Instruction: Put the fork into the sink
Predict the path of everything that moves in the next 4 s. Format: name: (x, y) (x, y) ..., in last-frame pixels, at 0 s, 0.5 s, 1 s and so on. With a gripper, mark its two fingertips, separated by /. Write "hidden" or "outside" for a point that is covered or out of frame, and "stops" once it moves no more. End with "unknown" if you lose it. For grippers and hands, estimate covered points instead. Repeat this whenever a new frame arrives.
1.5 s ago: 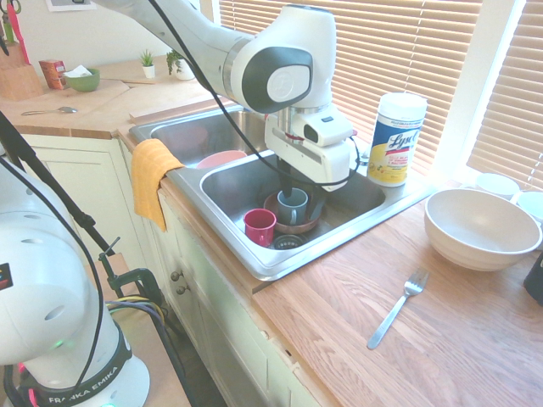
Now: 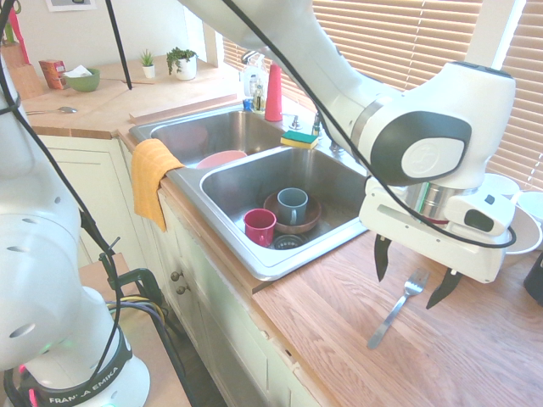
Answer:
silver fork: (400, 306) (400, 306) (399, 306) (393, 300) (379, 274) (316, 203) (293, 198) (292, 220) (294, 232)
gripper: (376, 246)/(345, 235) (374, 254)/(346, 243) (367, 250)/(350, 243) (361, 247)/(355, 244) (345, 222)/(345, 222) (282, 166)/(282, 166) (266, 175)/(266, 175) (271, 194)/(271, 194) (274, 205)/(274, 205)

